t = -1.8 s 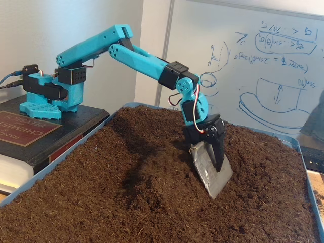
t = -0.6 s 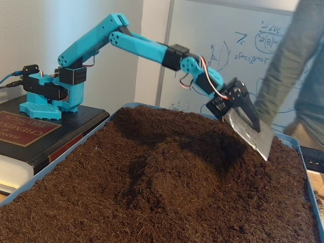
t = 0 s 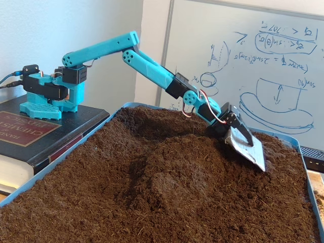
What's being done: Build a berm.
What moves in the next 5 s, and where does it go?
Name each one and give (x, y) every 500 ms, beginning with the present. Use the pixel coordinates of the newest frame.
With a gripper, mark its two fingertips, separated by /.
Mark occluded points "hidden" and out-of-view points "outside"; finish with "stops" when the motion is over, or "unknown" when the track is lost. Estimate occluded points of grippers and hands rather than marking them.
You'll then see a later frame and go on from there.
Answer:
silver scoop blade: (246, 148) (244, 153) (233, 152) (224, 149) (227, 146) (229, 142) (232, 138) (241, 140) (240, 135) (237, 138) (226, 140)
black robot gripper: (252, 146)/(248, 150) (250, 151)/(246, 155) (240, 152)/(235, 155) (230, 152)/(226, 153) (233, 147)/(228, 149) (236, 143)/(231, 145) (238, 139)/(234, 141) (248, 140)/(243, 143) (244, 134)/(240, 137) (241, 136)/(237, 140) (231, 140)/(226, 142)

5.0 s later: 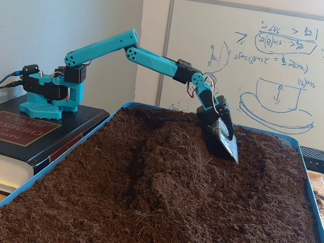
silver scoop blade: (226, 140) (217, 140) (208, 137) (222, 131) (246, 141) (219, 186) (210, 183) (200, 176) (190, 166) (217, 108) (182, 97)
black robot gripper: (231, 140)/(226, 142) (223, 141)/(219, 142) (213, 139)/(208, 140) (227, 133)/(222, 135) (254, 143)/(249, 146) (227, 190)/(222, 191) (218, 188)/(213, 189) (207, 181)/(202, 180) (195, 170)/(190, 169) (226, 114)/(221, 115) (189, 104)/(184, 104)

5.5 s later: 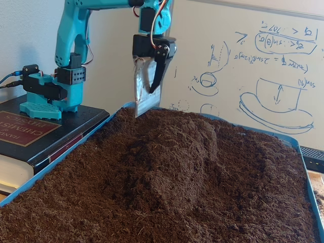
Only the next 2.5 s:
silver scoop blade: (147, 86) (130, 92) (110, 99) (110, 103) (111, 107) (111, 110)
black robot gripper: (151, 93)/(146, 92) (134, 98)/(130, 97) (114, 105)/(109, 103) (115, 108)/(111, 107) (117, 111)/(112, 111) (118, 113)/(113, 113)

